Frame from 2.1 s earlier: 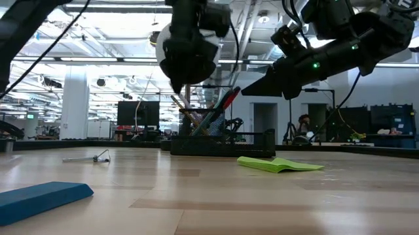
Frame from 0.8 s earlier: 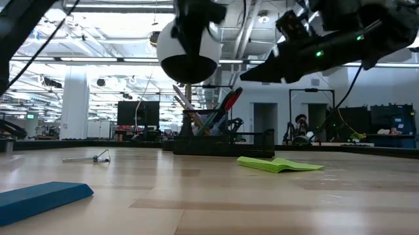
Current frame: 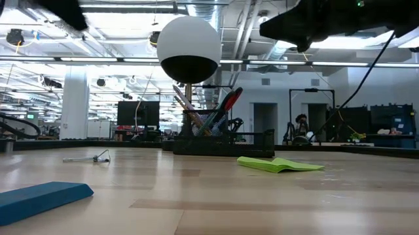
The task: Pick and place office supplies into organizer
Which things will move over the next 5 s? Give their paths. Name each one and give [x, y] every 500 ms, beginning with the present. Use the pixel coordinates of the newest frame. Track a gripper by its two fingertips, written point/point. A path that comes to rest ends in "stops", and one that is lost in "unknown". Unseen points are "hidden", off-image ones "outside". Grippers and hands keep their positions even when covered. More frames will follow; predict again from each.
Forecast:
silver binder clip: [90, 158] [90, 158] [90, 158] [90, 158] [90, 158] [90, 158] [90, 158] [92, 157] [169, 122] [194, 127] [206, 143]
red-handled scissors: [218, 112] [218, 112] [218, 112] [218, 112] [218, 112] [218, 112] [218, 112] [218, 112] [218, 112] [225, 112] [227, 112]
robot's left gripper: [81, 30]/[85, 28] [125, 106]/[130, 105] [147, 39]/[149, 36] [124, 118]/[125, 114] [120, 136]/[116, 136] [111, 141]/[109, 139] [108, 165]/[107, 168] [104, 168]/[104, 170] [193, 110]/[199, 109] [202, 124]/[208, 126] [211, 114]/[218, 116]
robot's right gripper: [261, 29]/[260, 32] [263, 26]/[262, 29] [263, 28]/[262, 32] [263, 30]/[262, 33] [263, 27]/[262, 31] [263, 28]/[262, 32] [264, 33]/[263, 37] [264, 35]/[263, 38] [264, 35]/[263, 38] stops

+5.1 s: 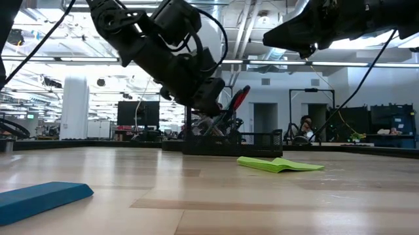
robot's left gripper: [213, 111]/[220, 113] [215, 111]/[225, 113] [225, 111]/[233, 111] [129, 58]/[133, 61] [40, 92]/[40, 82] outside outside outside outside outside outside
robot's right gripper: [264, 39]/[263, 42] [266, 44]/[265, 47] [267, 43]/[266, 46] [278, 23]/[275, 28] [271, 27]/[269, 31] [271, 36]/[269, 40] [274, 47]/[272, 50] [274, 47]/[272, 50] [272, 48]/[271, 51] stops

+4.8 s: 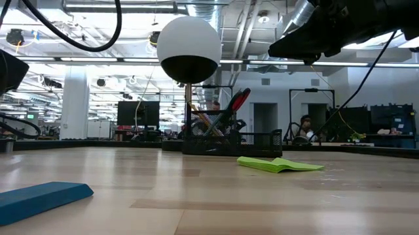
green sticky note pad: [280, 164] [280, 164] [280, 164] [280, 164] [280, 164] [280, 164] [280, 164] [276, 160] [263, 159] [249, 162] [249, 162]
robot's left gripper: outside outside [145, 127]/[152, 127] [188, 113]/[195, 112] [201, 125]/[208, 126] [200, 124]/[210, 125] [229, 112]/[237, 105] [230, 112]/[237, 103] [227, 114]/[235, 106] [224, 117]/[231, 110] [224, 117]/[231, 110]
robot's right gripper: [270, 50]/[269, 53] [270, 50]/[269, 53] [270, 51]/[268, 53] [271, 54]/[270, 57] [271, 55]/[270, 57] [271, 55]/[270, 57] [277, 66]/[275, 69] [276, 144]/[275, 144] [273, 161]/[273, 161] [277, 156]/[277, 157] [259, 139]/[258, 140]

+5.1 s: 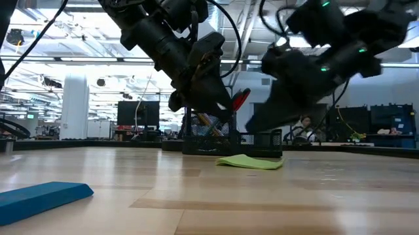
silver binder clip: [212, 148] [195, 148] [189, 148] stops
green sticky note pad: [249, 162] [249, 162] [261, 164] [289, 166] [314, 167] [310, 167] [307, 166] [313, 166] [323, 166] [329, 166] [329, 166]
black mesh desk organizer: [230, 136] [215, 137] [211, 137] stops
red-handled scissors: [226, 113] [213, 113] [208, 113] stops
robot's left gripper: [225, 116]/[233, 108] [230, 76]/[236, 61] [221, 74]/[227, 61] [219, 77]/[225, 64] [219, 77]/[225, 63] [219, 77]/[226, 63] [218, 78]/[225, 64] [218, 78]/[225, 64] [217, 79]/[223, 66] stops
robot's right gripper: [248, 130]/[249, 132] [233, 147]/[234, 149] [239, 160]/[239, 159] [261, 161]/[259, 160] [284, 121]/[278, 120] [290, 163]/[287, 161] [282, 157]/[278, 157] [278, 160]/[274, 161] [286, 159]/[282, 160] [336, 150]/[335, 150] [330, 152]/[330, 152]

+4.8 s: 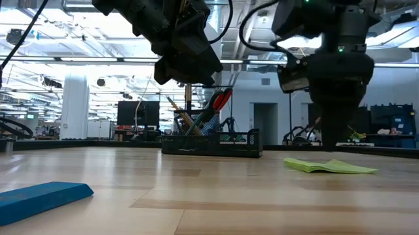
green sticky note pad: [329, 166] [329, 166] [330, 168] [330, 169] [331, 163] [297, 141] [254, 115] [244, 122] [243, 136] [245, 138] [246, 140]
robot's left gripper: [215, 81]/[222, 68] [215, 82]/[221, 69] [214, 82]/[221, 69] [214, 82]/[221, 69] [213, 83]/[220, 70] [212, 84]/[219, 71] [212, 84]/[219, 71] [213, 84]/[219, 71] [212, 84]/[219, 71] [202, 76]/[208, 55] [102, 86]/[93, 54]
robot's right gripper: [327, 149]/[327, 150] [330, 159]/[330, 159] [331, 161]/[331, 162] [338, 163]/[337, 165] [332, 174]/[332, 174] [307, 142]/[307, 142] [258, 109]/[258, 109] [252, 107]/[252, 107] [248, 103]/[251, 105] [262, 75]/[262, 79] [282, 84]/[276, 89]

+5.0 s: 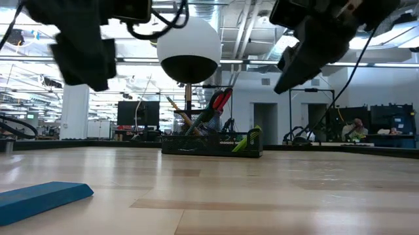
blue eraser: [39, 201] [39, 201] [42, 202] [44, 202] [44, 202] [44, 202] [82, 186] [129, 166] [138, 162] stops
robot's left gripper: [102, 86]/[93, 54] [15, 118]/[25, 68] outside/[42, 142] [78, 143]/[116, 95] outside outside [95, 204]/[95, 204] [150, 139]/[150, 139] [138, 53]/[138, 53] [154, 81]/[153, 81] [149, 108]/[132, 109]
robot's right gripper: [282, 84]/[276, 89] [285, 90]/[278, 95] [275, 97]/[270, 100] [271, 101]/[266, 103] [282, 88]/[274, 94] [282, 88]/[273, 93] [282, 88]/[273, 93] [283, 89]/[274, 94] [287, 87]/[277, 93] [300, 79]/[289, 86] [287, 85]/[280, 91]

